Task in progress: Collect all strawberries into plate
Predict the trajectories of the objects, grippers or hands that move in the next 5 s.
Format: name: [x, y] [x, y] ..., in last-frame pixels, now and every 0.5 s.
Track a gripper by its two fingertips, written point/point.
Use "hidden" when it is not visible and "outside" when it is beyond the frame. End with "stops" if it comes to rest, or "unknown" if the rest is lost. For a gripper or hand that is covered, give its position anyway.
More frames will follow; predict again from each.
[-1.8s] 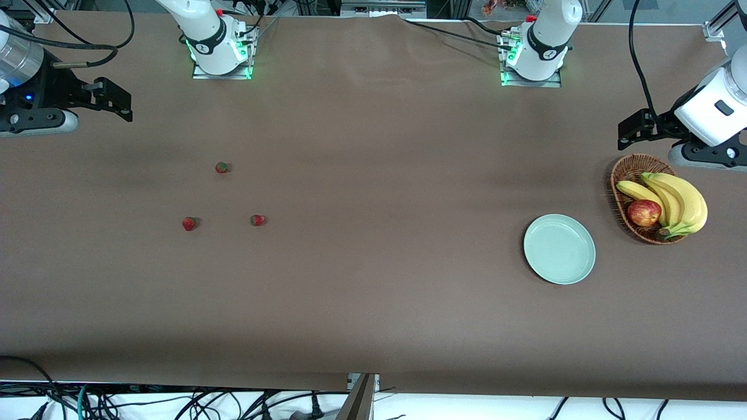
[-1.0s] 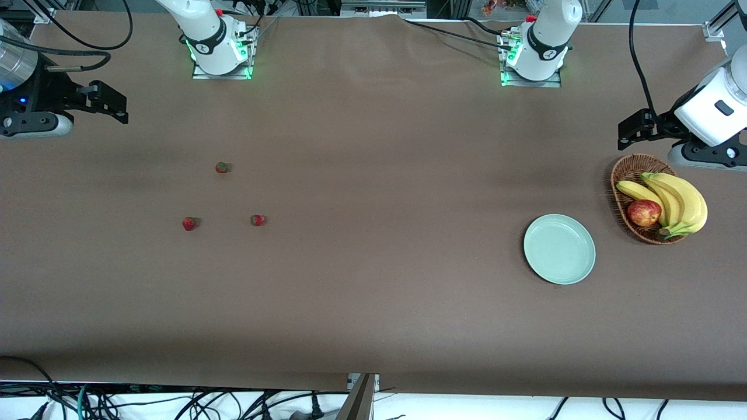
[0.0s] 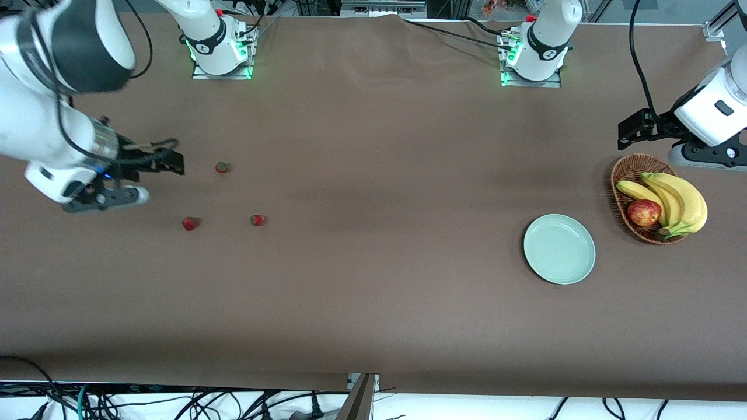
red strawberry: [258, 219] [258, 219] [258, 219] [258, 219] [258, 219] [258, 220] [310, 217] [356, 208] [401, 198] [428, 194] [427, 195]
robot's left gripper: [621, 146]/[670, 150] [621, 146]/[670, 150] [621, 146]/[670, 150] [621, 146]/[670, 150] [621, 146]/[670, 150] [621, 146]/[670, 150] [621, 146]/[670, 150] [621, 146]/[670, 150] [621, 146]/[670, 150] [618, 146]/[667, 151] [578, 144]/[621, 151]
robot's right gripper: [142, 179]/[183, 173] [202, 220]/[236, 212] [233, 224]/[264, 218] [239, 223]/[268, 217] [245, 223]/[265, 220] [251, 223]/[261, 222] [300, 222]/[310, 222] [384, 210]/[394, 212] [416, 197]/[426, 199] [404, 207]/[429, 210] [342, 219]/[375, 222]

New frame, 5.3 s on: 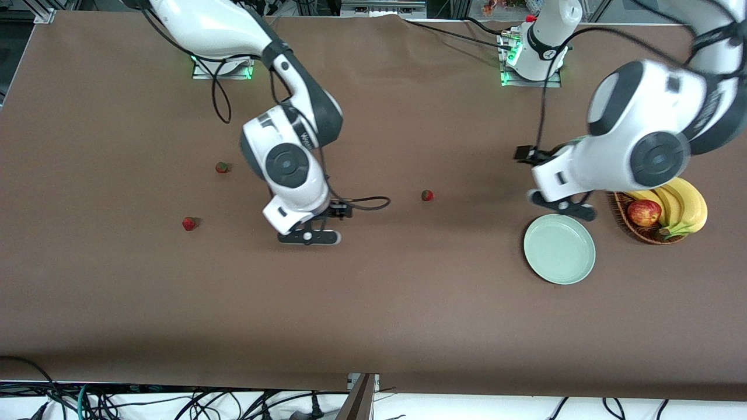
red strawberry with green top: [222, 168] hidden hidden hidden hidden [222, 168] [222, 168] [222, 168] hidden hidden [412, 202]
robot's left gripper: [521, 158]/[558, 170] [437, 168]/[466, 186] [421, 180]/[441, 202] [431, 189]/[448, 213] [425, 186]/[439, 210] [423, 187]/[434, 205] [427, 193]/[432, 202] [465, 195]/[470, 204] [529, 213]/[533, 223] [563, 230]/[565, 241] [562, 231]/[564, 241]
robot's right gripper: [305, 216]/[339, 217] [244, 212]/[279, 210] [233, 195]/[266, 193] [212, 175]/[243, 175] [208, 170]/[238, 169] [204, 170]/[233, 168] [213, 169]/[227, 168] [215, 168]/[225, 168] [243, 193]/[254, 192] [316, 208]/[327, 210] [394, 205]/[405, 208]

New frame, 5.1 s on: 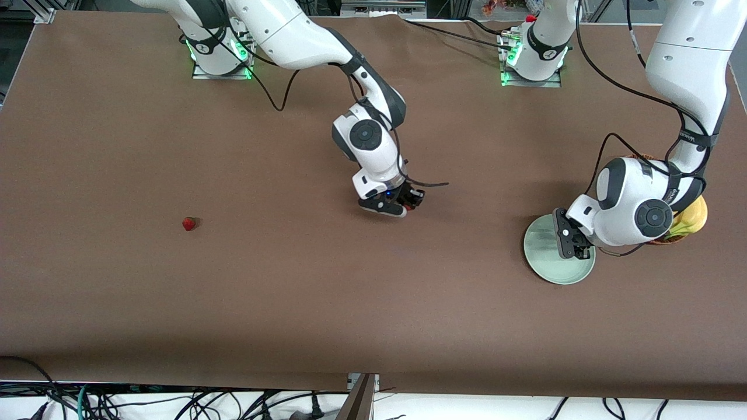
red strawberry with green top: [412, 202] [419, 196] [427, 190] [432, 186] hidden hidden hidden hidden hidden hidden hidden
red strawberry: [189, 223] [189, 223] [189, 223] [189, 223] hidden hidden hidden hidden [229, 231] [297, 224] [366, 216]
robot's left gripper: [562, 231]/[564, 242] [564, 224]/[570, 254] [538, 205]/[549, 236] [465, 185]/[478, 215] [440, 183]/[450, 212] [431, 174]/[444, 200] [425, 171]/[441, 195] [431, 179]/[438, 189] [461, 183]/[467, 192] [523, 207]/[528, 218] [563, 223]/[566, 234]
robot's right gripper: [402, 205]/[413, 207] [421, 197]/[437, 200] [369, 220]/[399, 225] [277, 219]/[310, 221] [205, 224]/[237, 220] [179, 227]/[210, 221] [171, 226]/[199, 219] [182, 223]/[192, 221] [221, 232]/[231, 229] [292, 229]/[303, 229] [377, 219]/[387, 221]

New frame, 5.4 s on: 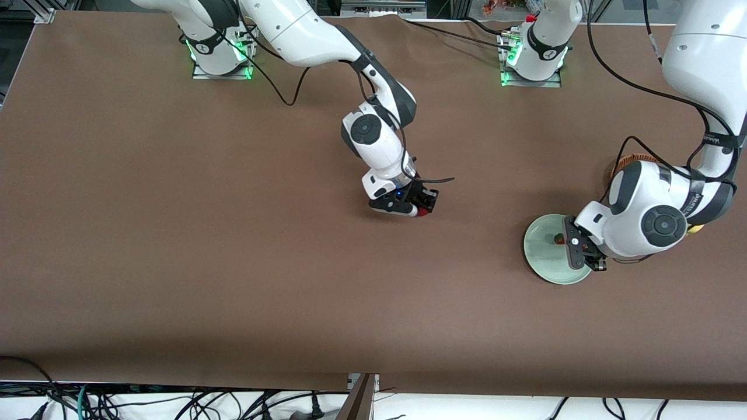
robot's left gripper: [579, 240]/[581, 252] [583, 244]/[584, 256] [581, 238]/[585, 262] [554, 218]/[563, 250] [479, 197]/[493, 227] [438, 193]/[452, 222] [433, 198]/[443, 225] [434, 204]/[441, 225] [438, 211]/[442, 221] [480, 213]/[485, 224] [536, 228]/[540, 239]
robot's right gripper: [420, 209]/[430, 211] [431, 212]/[441, 213] [411, 216]/[439, 218] [339, 226]/[373, 225] [240, 218]/[278, 212] [181, 210]/[221, 206] [131, 186]/[175, 181] [97, 133]/[142, 131] [65, 115]/[114, 115] [73, 117]/[123, 116] [74, 121]/[123, 120]

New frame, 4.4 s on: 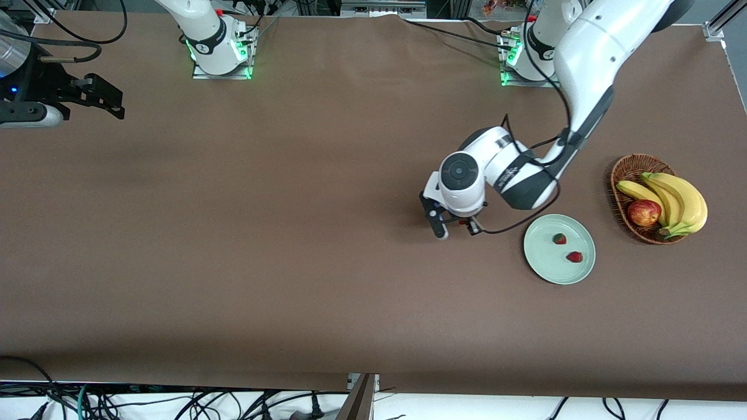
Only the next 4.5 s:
robot's left gripper: [466, 212]/[471, 223] [524, 223]/[529, 235] [545, 239]/[547, 250] [542, 238]/[544, 249] [546, 228]/[552, 258] [559, 206]/[579, 237] [572, 184]/[610, 206] [607, 173]/[654, 181] [599, 159]/[645, 160] [600, 155]/[646, 155]

